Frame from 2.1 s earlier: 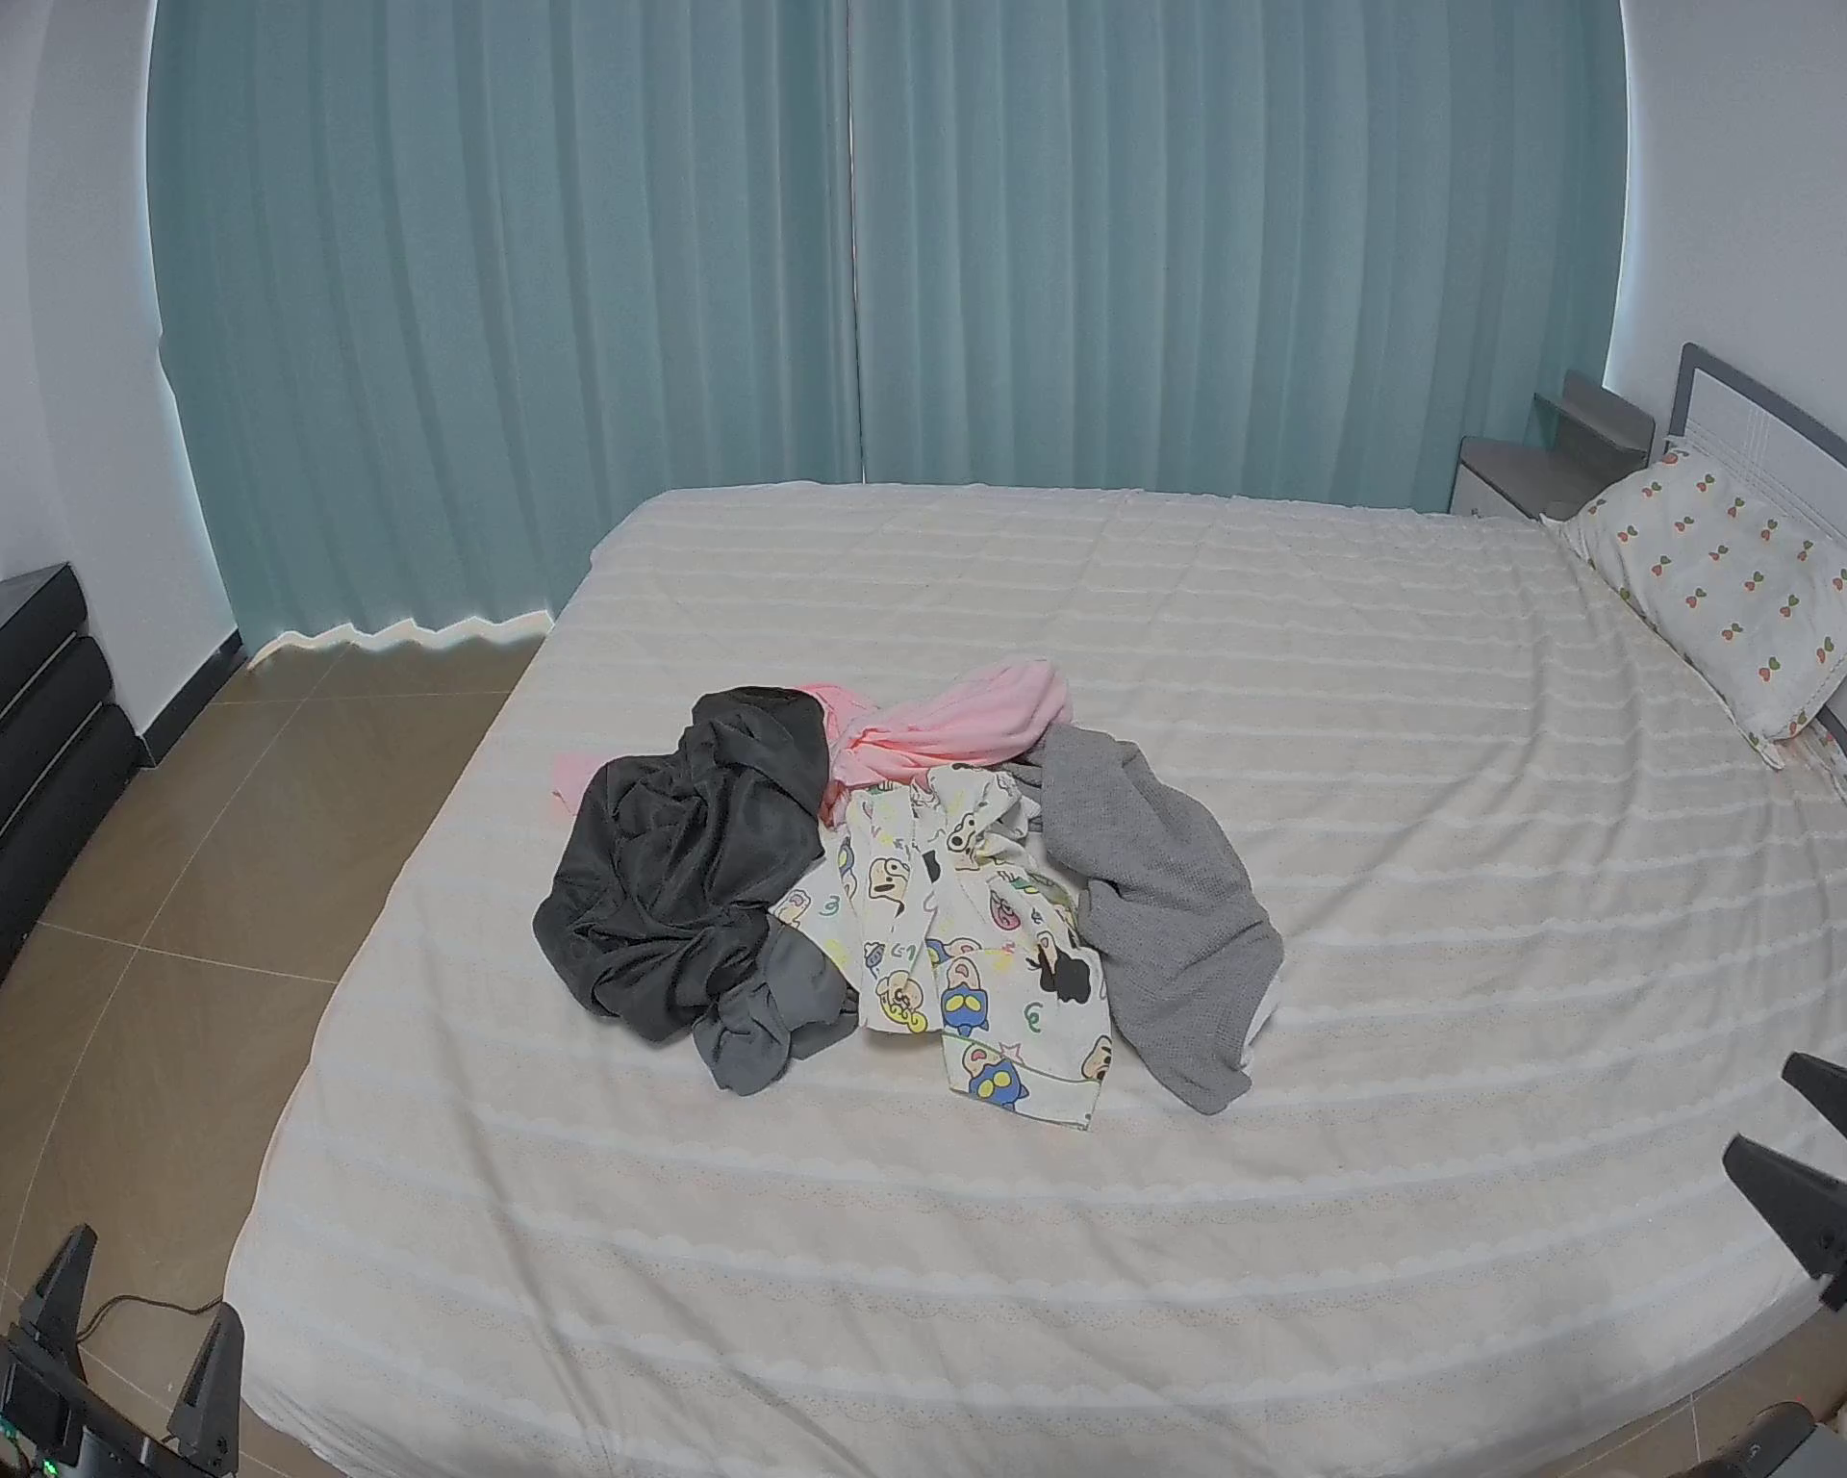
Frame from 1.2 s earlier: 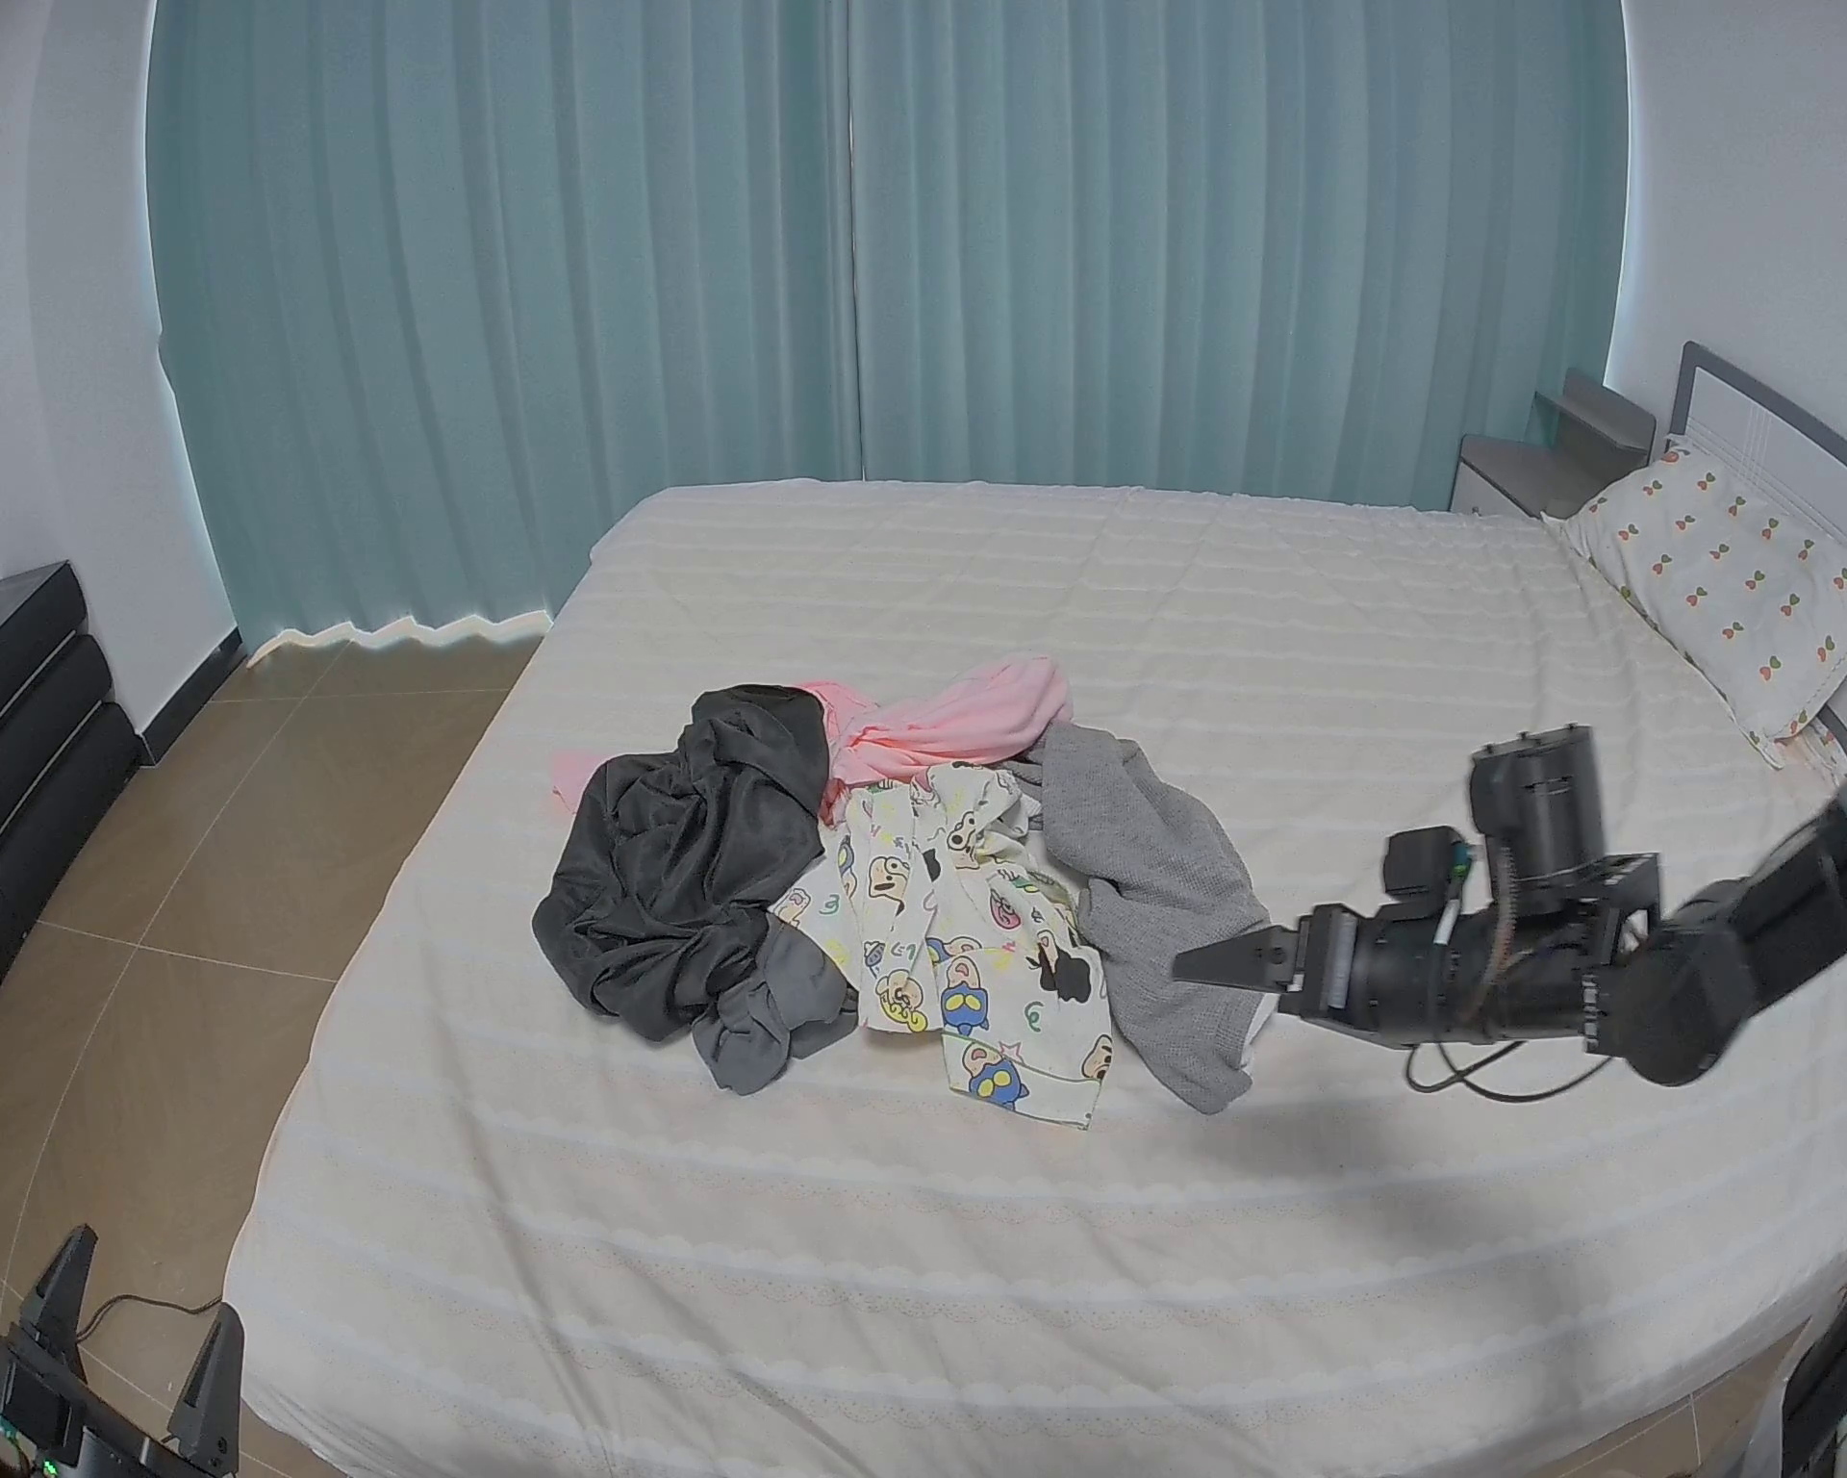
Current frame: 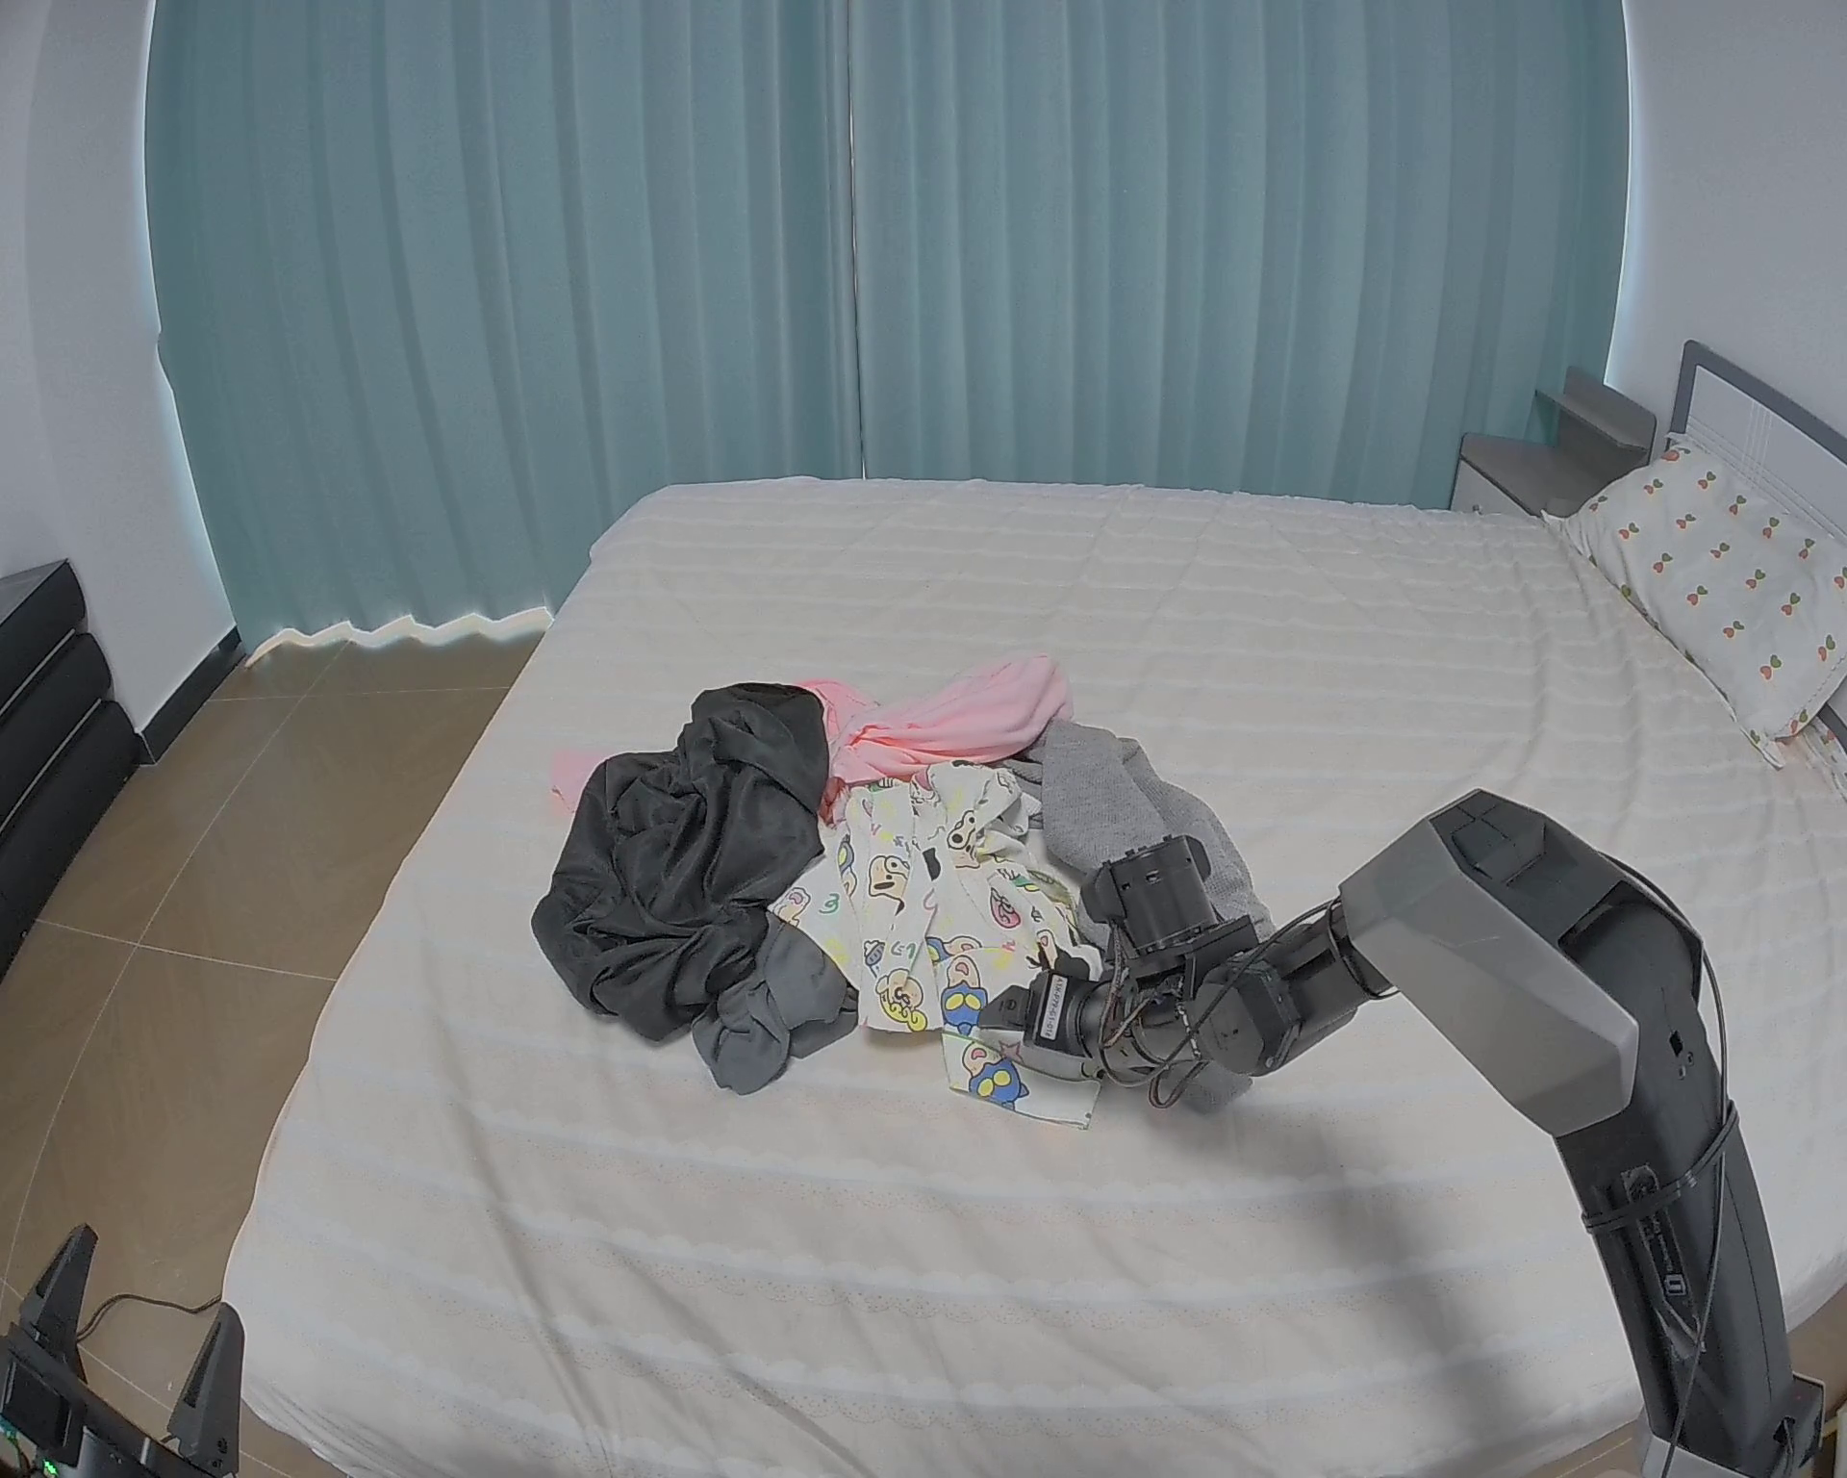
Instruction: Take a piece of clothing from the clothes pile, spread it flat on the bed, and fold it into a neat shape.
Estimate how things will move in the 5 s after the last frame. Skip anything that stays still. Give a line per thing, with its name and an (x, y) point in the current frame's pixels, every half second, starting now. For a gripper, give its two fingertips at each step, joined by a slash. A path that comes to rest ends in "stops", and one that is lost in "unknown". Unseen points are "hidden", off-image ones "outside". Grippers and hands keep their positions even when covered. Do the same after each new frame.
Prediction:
white cartoon-print pajama shirt: (958, 930) (952, 930) (955, 938) (967, 930) (999, 929) (1056, 924) (1054, 885) (1052, 846) (1048, 820) (1041, 812) (1039, 807)
robot's left gripper: (92, 1231)/(225, 1306) (92, 1231)/(225, 1306) (92, 1231)/(225, 1306) (92, 1231)/(225, 1306) (92, 1231)/(225, 1306) (93, 1228)/(229, 1310) (42, 1044)/(147, 1151) (400, 974)/(543, 1065) (741, 1070)/(923, 1105) (770, 1054)/(952, 1076) (732, 988)/(915, 994)
robot's right gripper: (985, 1020)/(1094, 1051) (1029, 1058)/(1034, 1059) (1061, 1085)/(1066, 1087) (1098, 1040)/(1103, 1041) (1158, 877)/(1162, 879) (1224, 649)/(1228, 652) (1222, 443)/(1225, 449) (1136, 282)/(1139, 290) (1063, 227)/(1067, 236) stops

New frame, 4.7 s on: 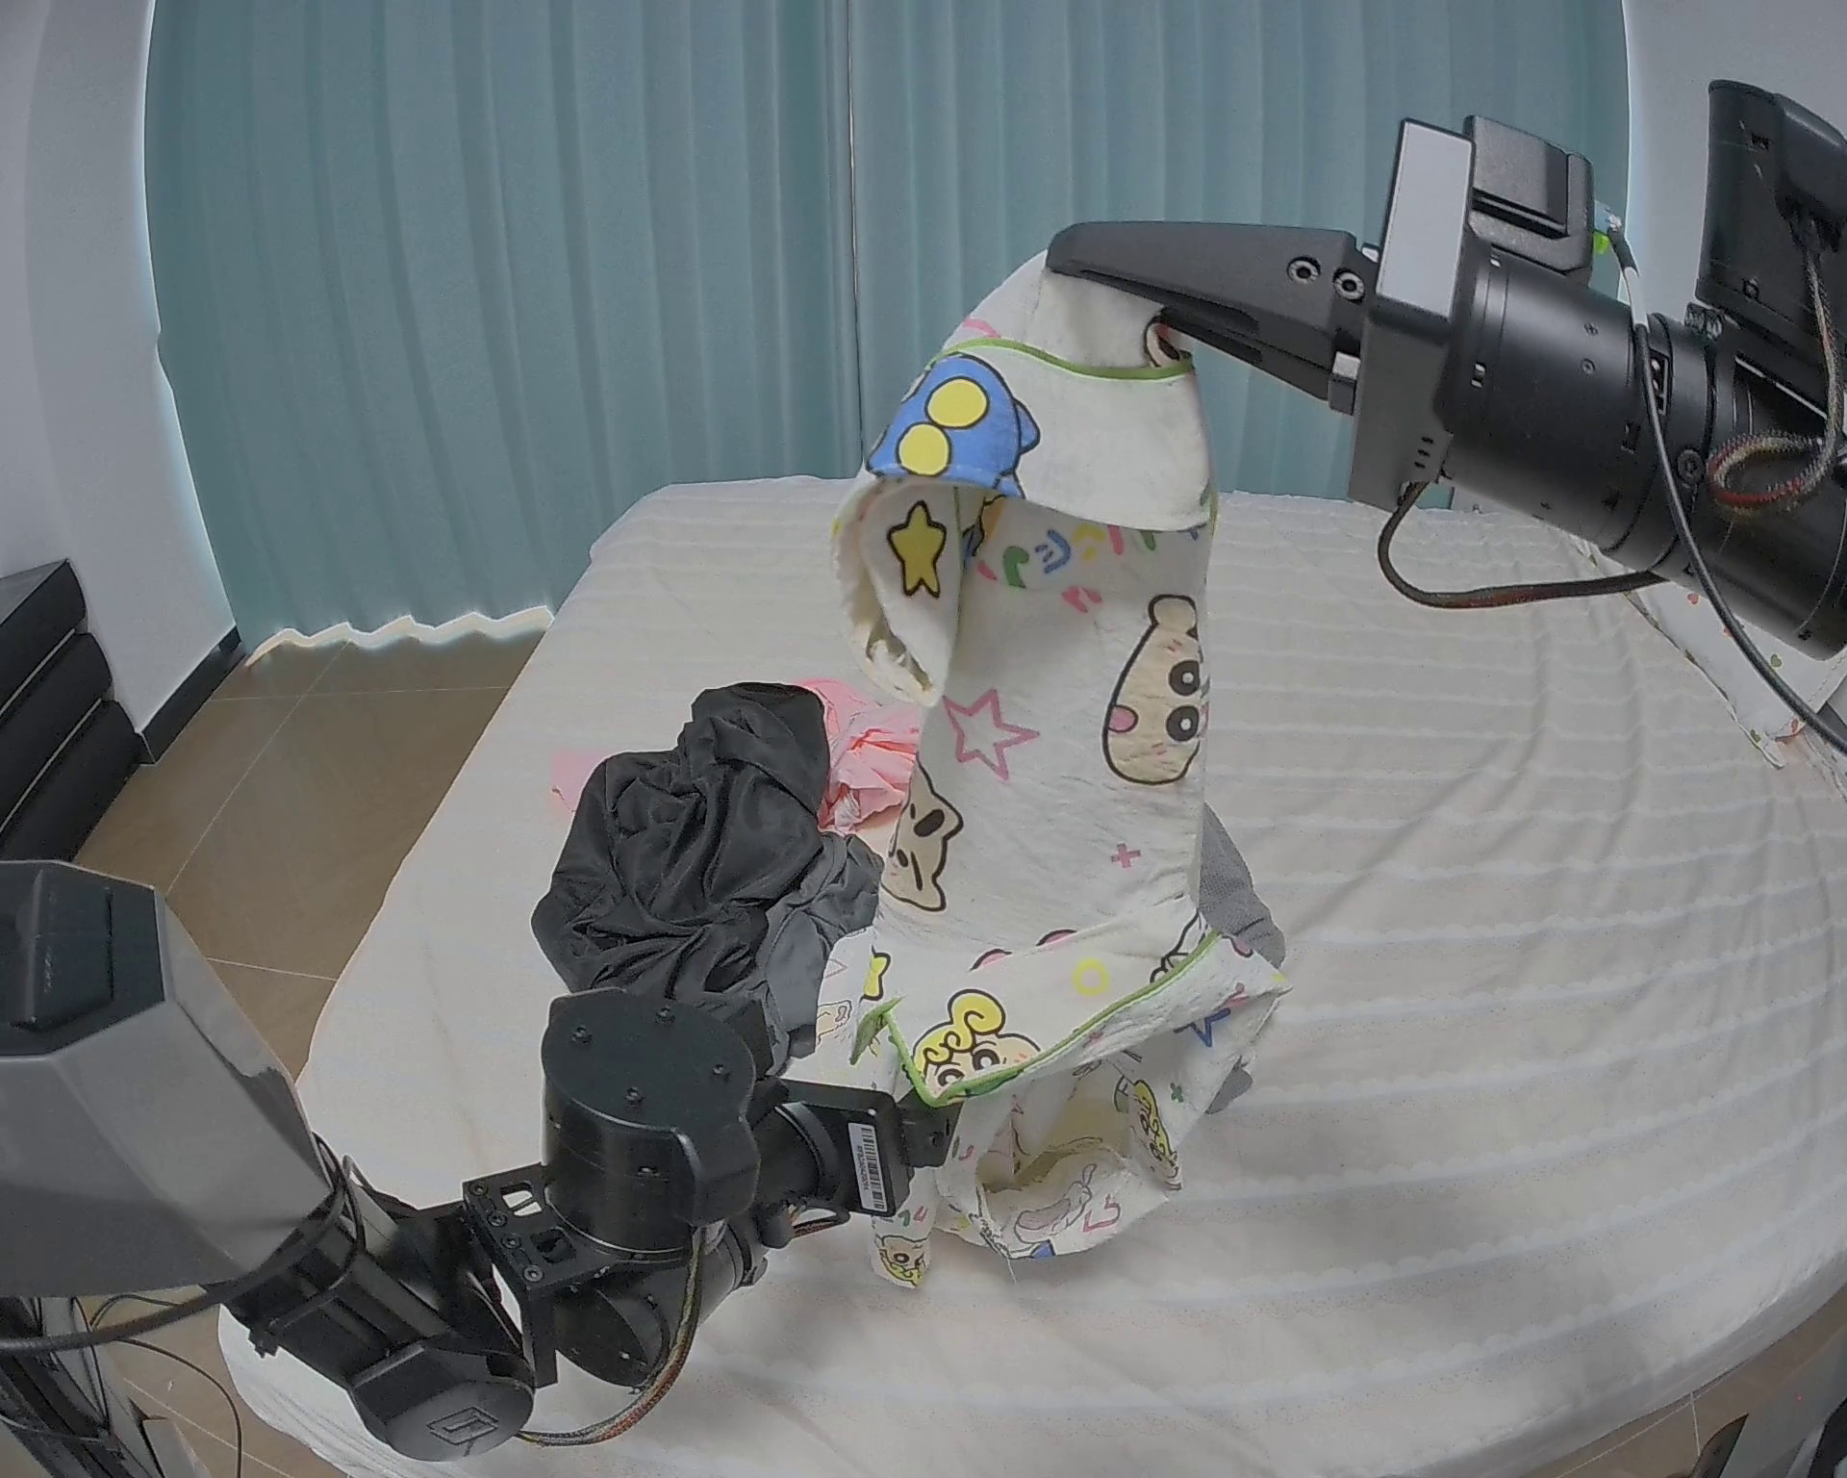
white cartoon-print pajama shirt: (1039, 808) (1039, 805) (1052, 801) (1065, 797) (1088, 791) (1100, 791) (1129, 856) (1159, 922) (1189, 987) (1090, 896) (1040, 925)
robot's left gripper: (766, 1033)/(949, 1049) (721, 989)/(904, 997) (774, 1016)/(953, 1033) (810, 1007)/(978, 1016) (815, 1090)/(972, 1106) (830, 1155)/(982, 1179) (905, 1209)/(912, 1210) (765, 1102)/(772, 1102) (632, 783)/(640, 781) (496, 352)/(504, 346) (546, 625)/(554, 621)
robot's right gripper: (1055, 242)/(1059, 251) (1074, 239)/(1079, 248) (1079, 220)/(1083, 229) (1067, 217)/(1072, 226) (1103, 145)/(1106, 156) (1109, 132)/(1113, 143) (1120, 156)/(1124, 166) (1324, 379)/(1326, 386) (1502, 489)/(1503, 495) (1588, 252)/(1588, 259) (1468, 429)/(1468, 435)

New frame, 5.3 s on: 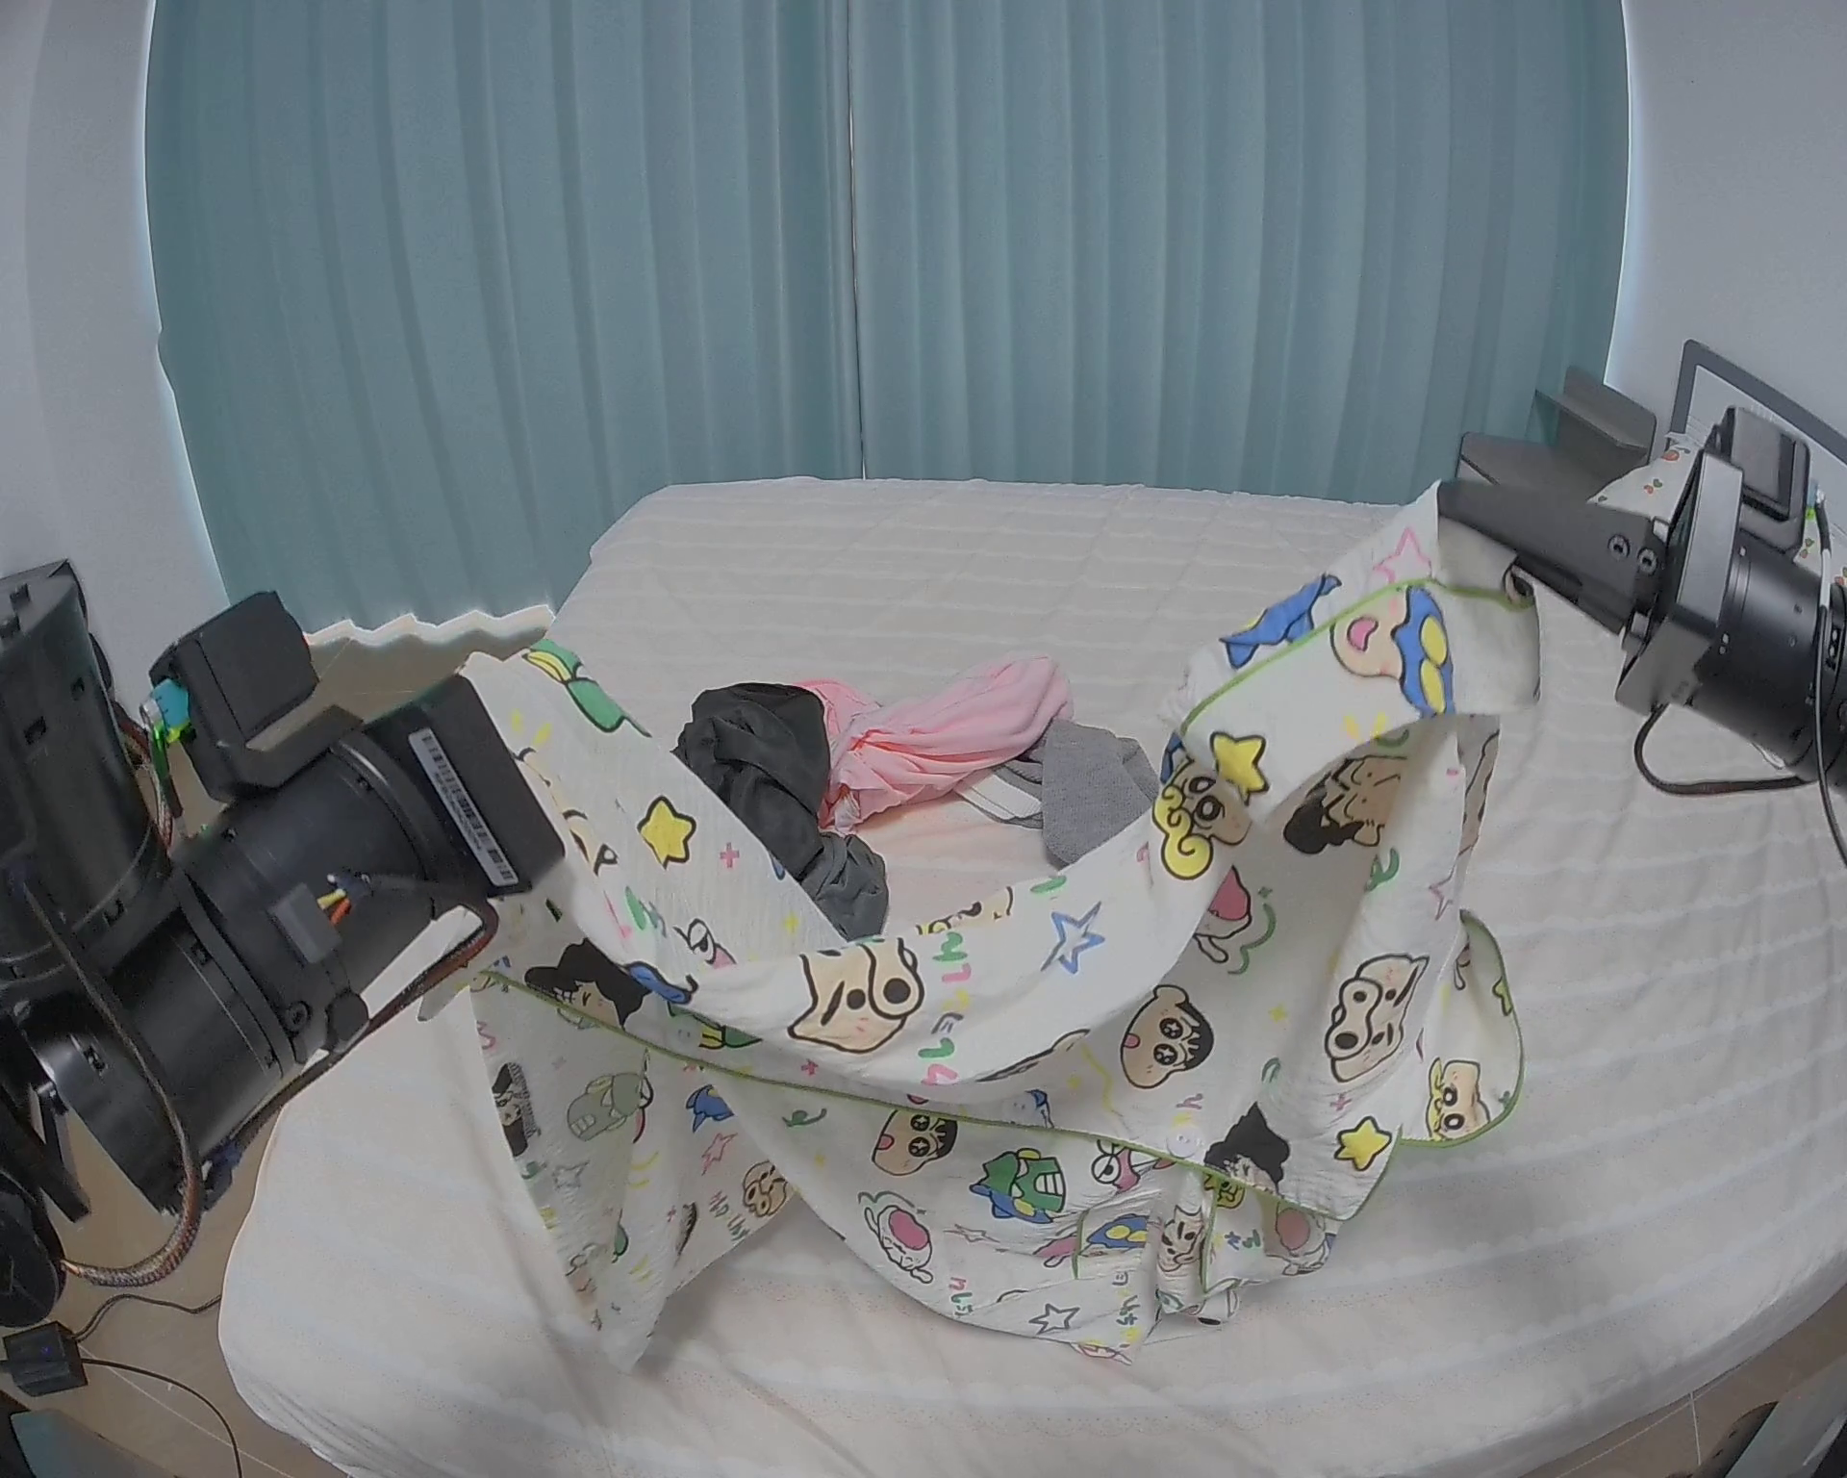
white cartoon-print pajama shirt: (1033, 1005) (1042, 1034) (1052, 1064) (1062, 1082) (1082, 1063) (1115, 1082) (1110, 1091) (1075, 1089) (1100, 1087) (1140, 1085) (1163, 1114)
robot's left gripper: (565, 691)/(574, 688) (635, 673)/(644, 669) (662, 831)/(670, 828) (664, 858)/(672, 856) (668, 864)/(676, 862) (665, 894)/(673, 892) (667, 885)/(675, 883) (681, 828)/(689, 826) (727, 810)/(736, 807) (797, 785)/(806, 782) (847, 828)/(857, 825)
robot's right gripper: (1432, 528)/(1433, 533) (1353, 561)/(1354, 566) (1321, 715)/(1323, 719) (1338, 726)/(1340, 729) (1361, 717)/(1362, 720) (1389, 721)/(1389, 725) (1394, 735)/(1395, 738) (1437, 691)/(1437, 695) (1496, 638)/(1495, 642) (1548, 637)/(1547, 641) (1545, 686)/(1544, 689)

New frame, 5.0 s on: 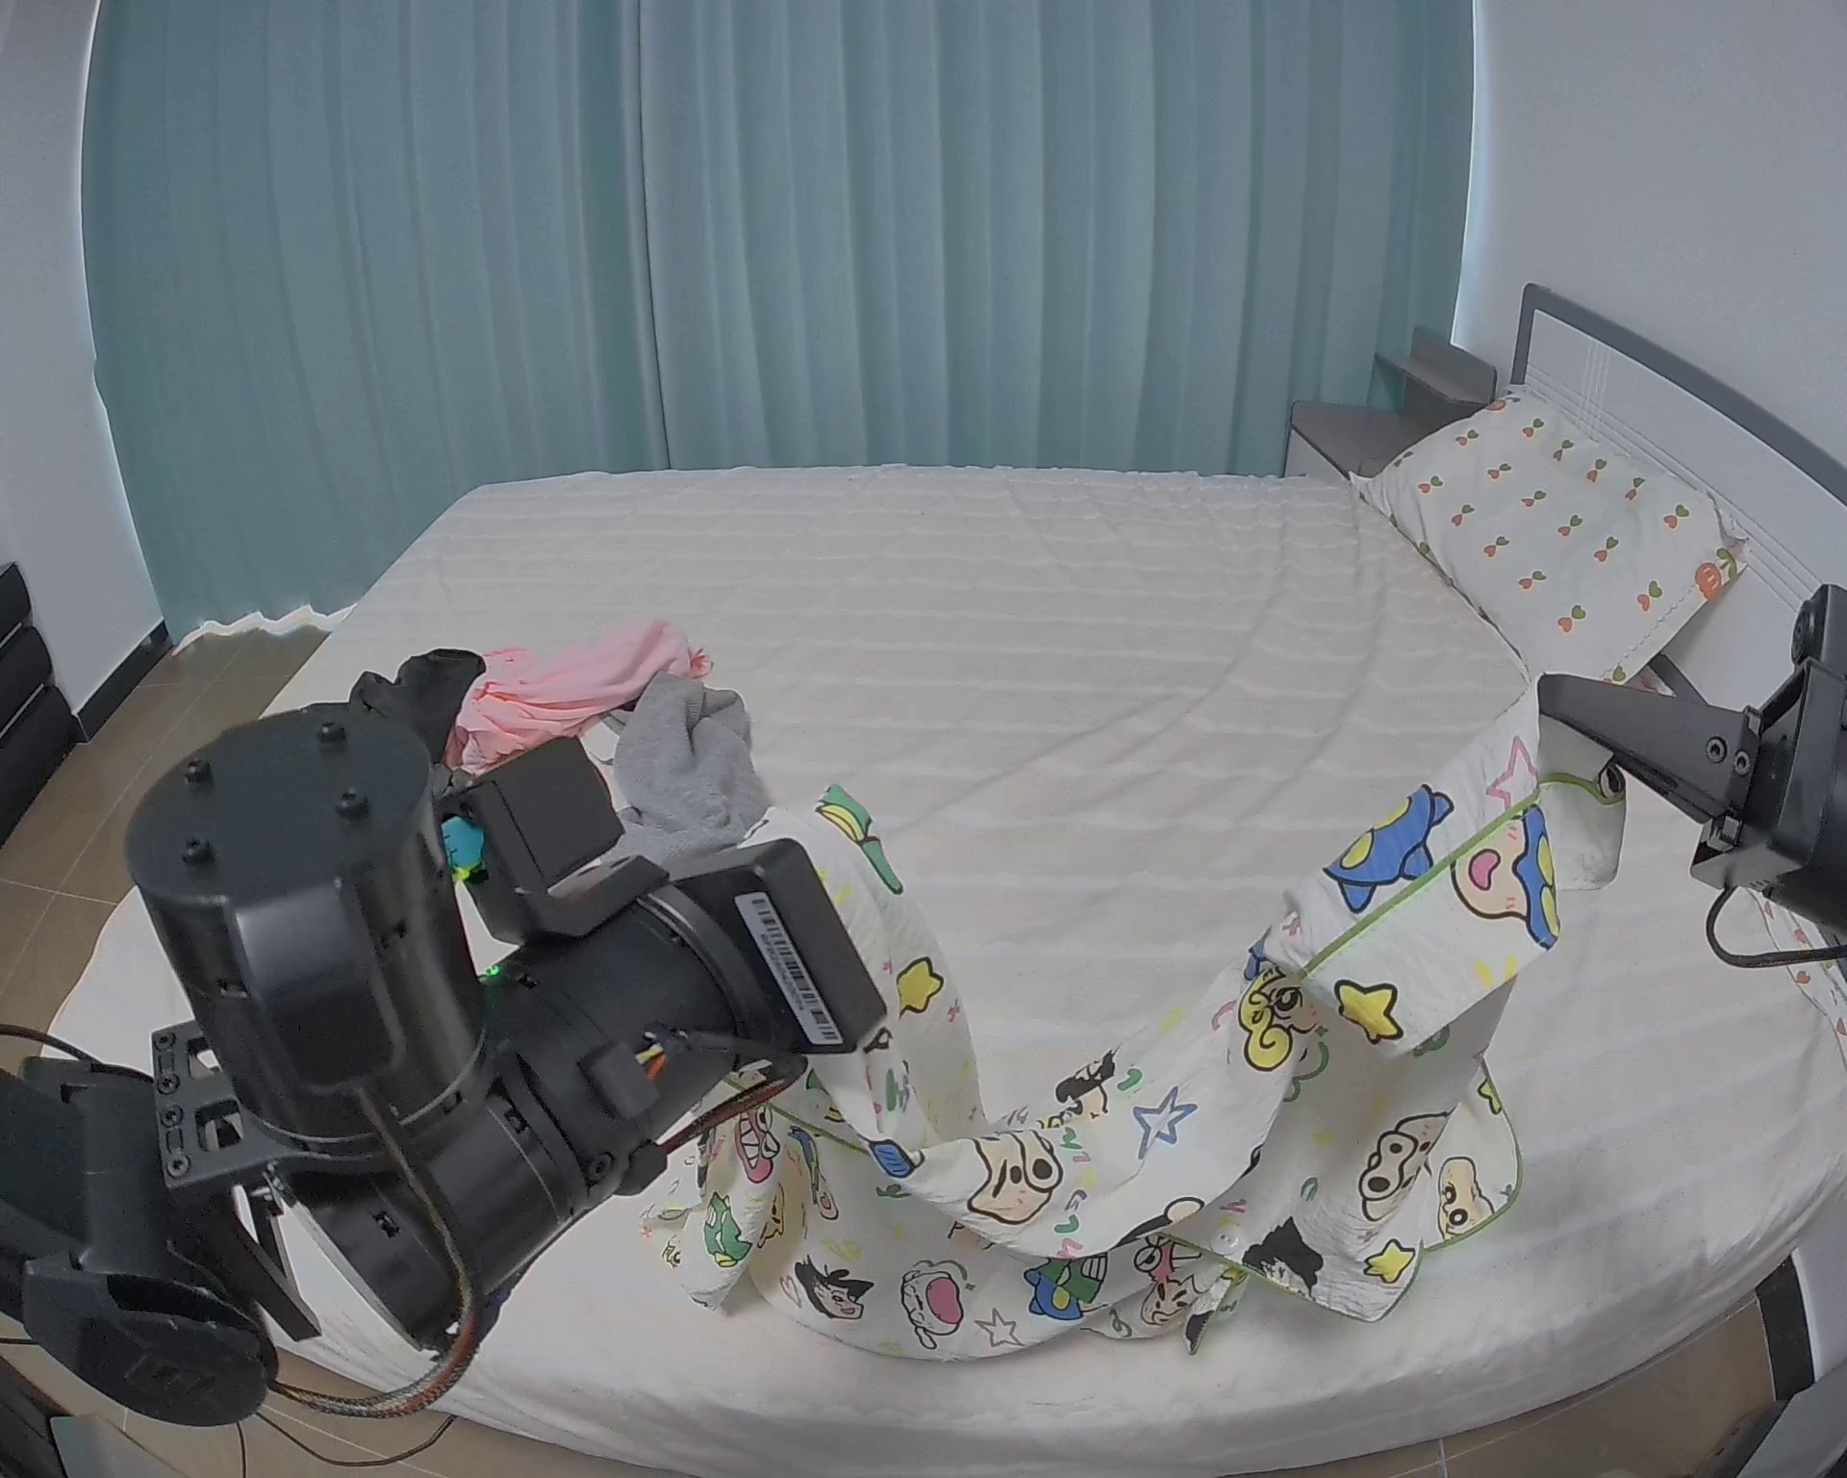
white cartoon-print pajama shirt: (1163, 1114) (1177, 1124) (1177, 1118) (1184, 1138) (1160, 1212) (1163, 1155) (1108, 1140) (1076, 1111) (1042, 1139) (1026, 1155) (1027, 1168)
robot's left gripper: (847, 828)/(857, 825) (834, 837)/(844, 834) (800, 831)/(810, 828) (709, 831)/(719, 829) (710, 940)/(719, 939) (749, 936)/(757, 934) (726, 839)/(733, 836) (711, 829)/(718, 826) (737, 826)/(743, 824) (758, 857)/(764, 855) (781, 870)/(786, 868)
robot's right gripper: (1545, 686)/(1544, 689) (1552, 693)/(1552, 697) (1605, 722)/(1603, 725) (1742, 749)/(1736, 751) (1659, 781)/(1656, 783) (1531, 715)/(1531, 718) (1480, 670)/(1481, 673) (1422, 642)/(1423, 645) (1351, 690)/(1353, 692) (1329, 736)/(1332, 738) (1317, 754)/(1319, 756)

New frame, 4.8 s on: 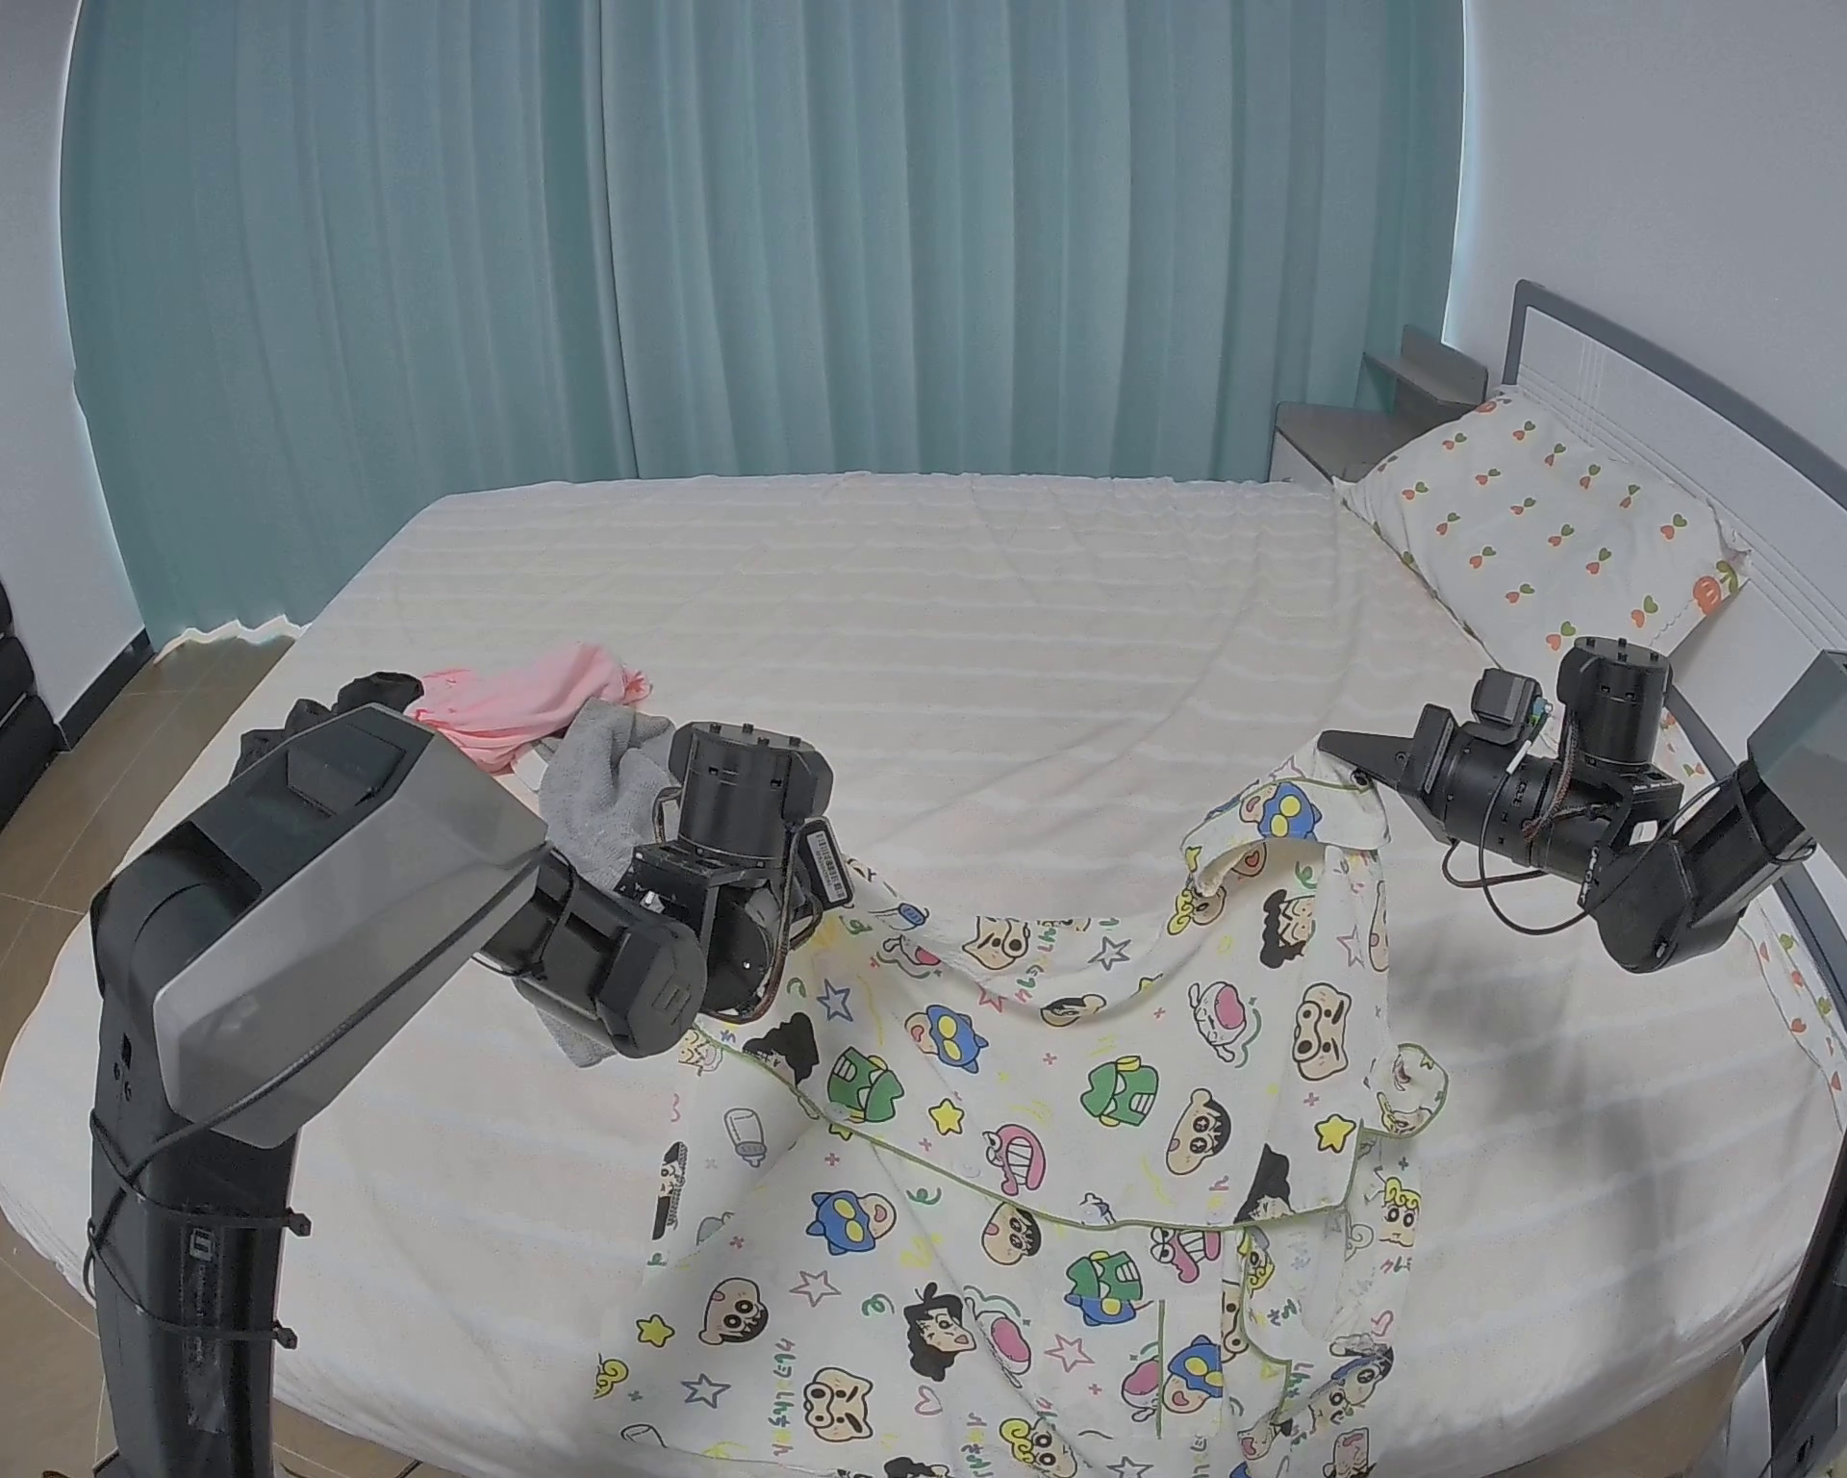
robot's left gripper: (769, 859)/(775, 857) (787, 881)/(793, 879) (730, 908)/(735, 906) (722, 908)/(727, 906) (637, 918)/(742, 873) (627, 905)/(736, 853) (634, 1053)/(750, 983) (642, 1108)/(755, 1027) (635, 1102)/(750, 1020) (628, 1101)/(746, 1020) (620, 1104)/(739, 1024)
robot's right gripper: (1324, 743)/(1325, 746) (1307, 776)/(1309, 779) (1303, 806)/(1305, 808) (1296, 816)/(1299, 818) (1298, 799)/(1352, 849) (1356, 849)/(1408, 903) (1388, 1033)/(1445, 1059) (1342, 1146)/(1405, 1144) (1318, 1185)/(1394, 1173) (1362, 1181)/(1366, 1181) (1461, 1130)/(1464, 1130)

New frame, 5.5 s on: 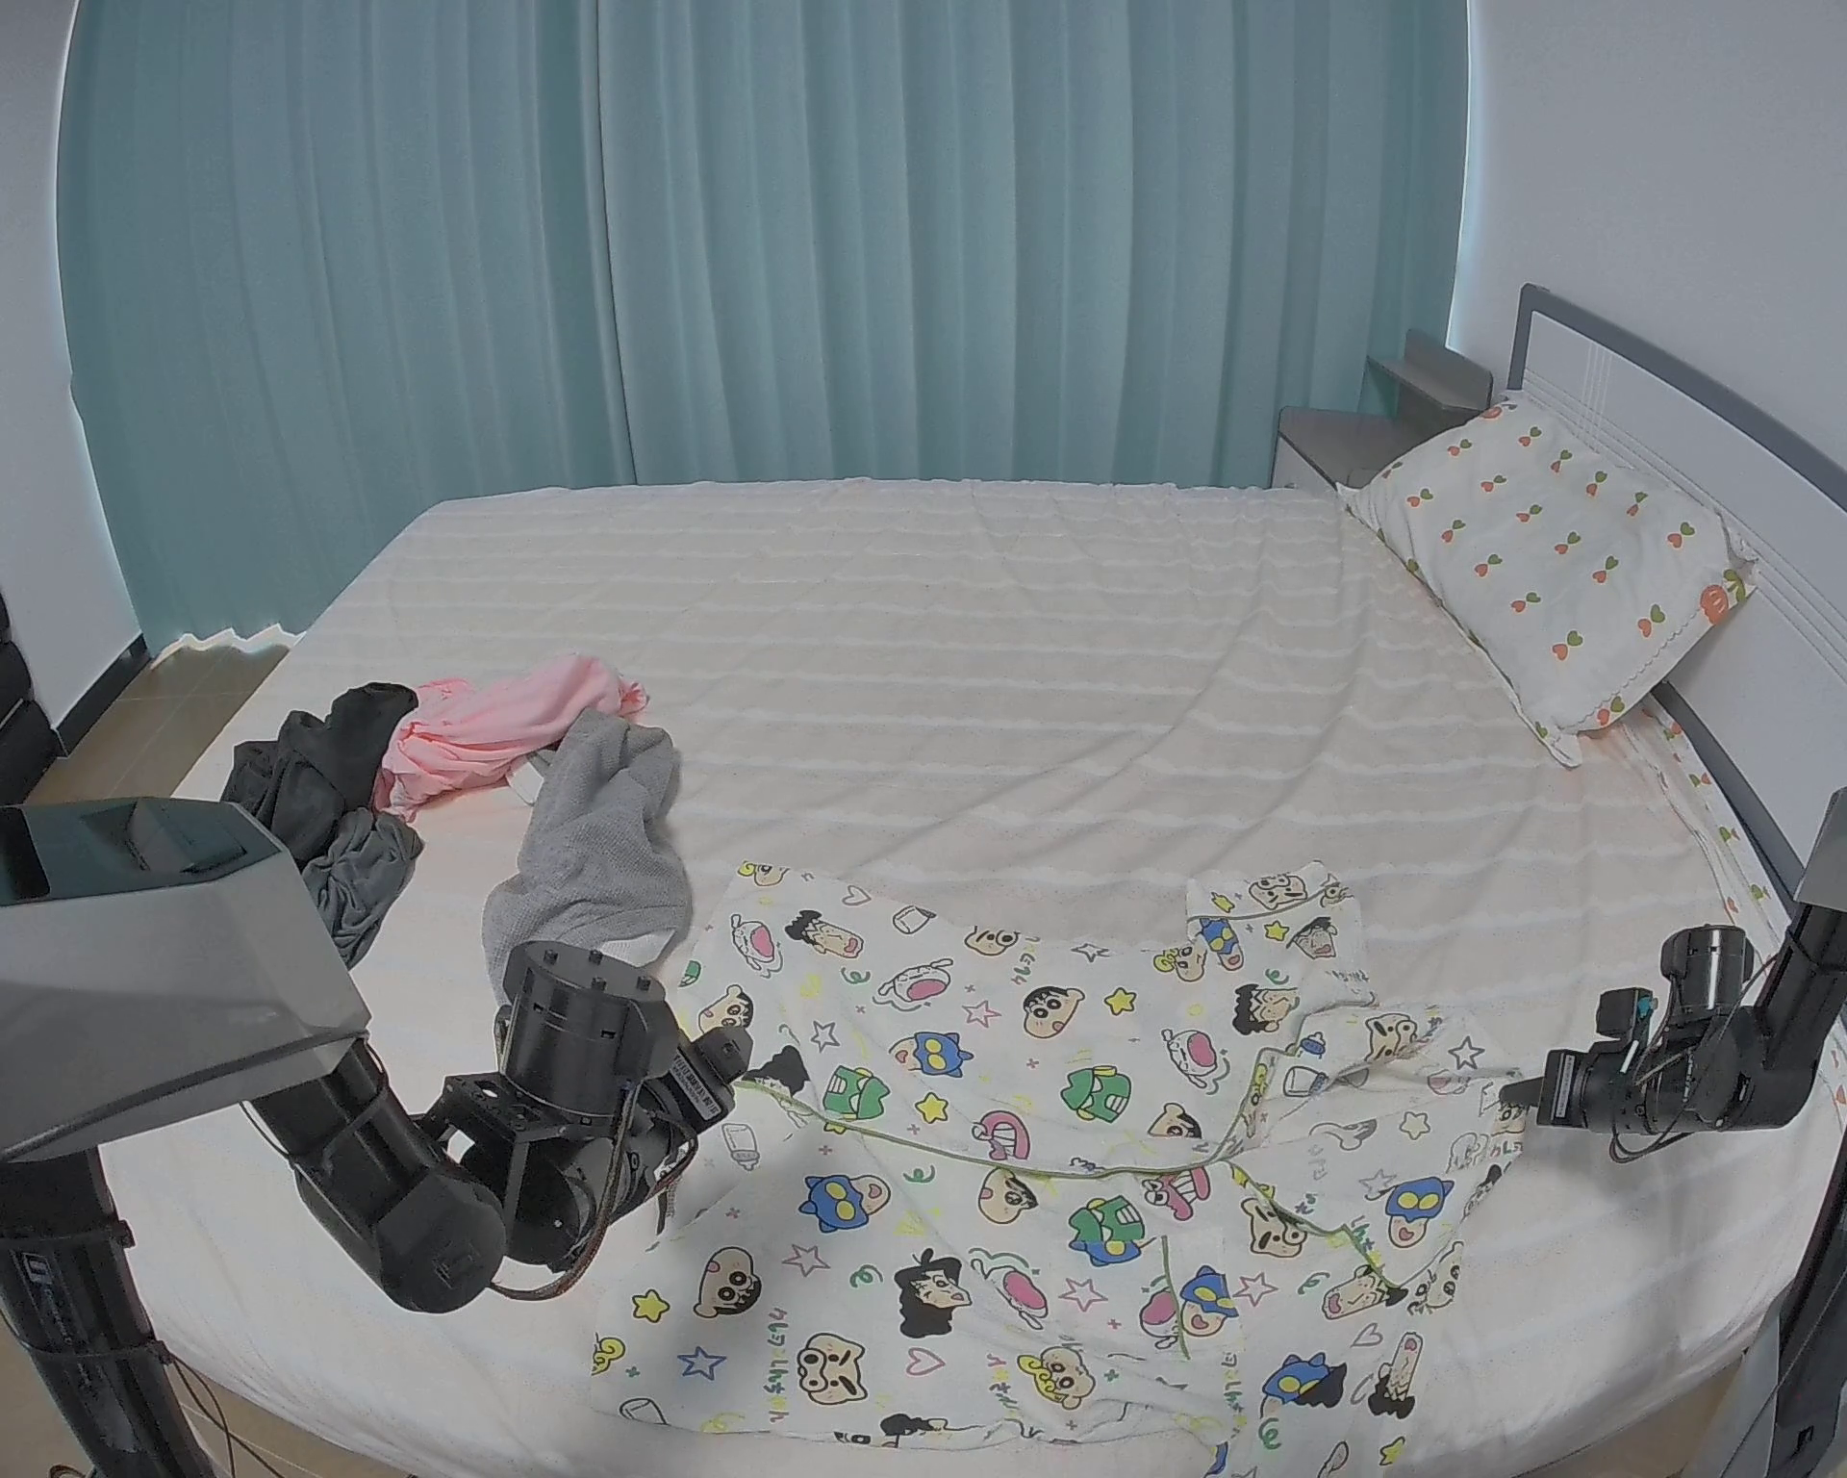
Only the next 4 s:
white cartoon-print pajama shirt: (1053, 1172) (1068, 1170) (1074, 1169) (1075, 1149) (1079, 1115) (1082, 1081) stops
robot's left gripper: (614, 1119)/(734, 1041) (611, 1164)/(731, 1093) (619, 1247)/(746, 1190) (610, 1353)/(749, 1321) (615, 1370)/(751, 1328) (619, 1342)/(749, 1290) (611, 1325)/(739, 1269) (603, 1320)/(731, 1263) (594, 1318)/(723, 1264)
robot's right gripper: (1510, 1090)/(1514, 1091) (1532, 1082)/(1536, 1082) (1504, 1091)/(1571, 1108) (1484, 1152)/(1549, 1157) (1452, 1209)/(1521, 1201) (1404, 1261)/(1477, 1242) (1328, 1319)/(1416, 1277) (1366, 1310)/(1376, 1306) (1407, 1336)/(1411, 1335)

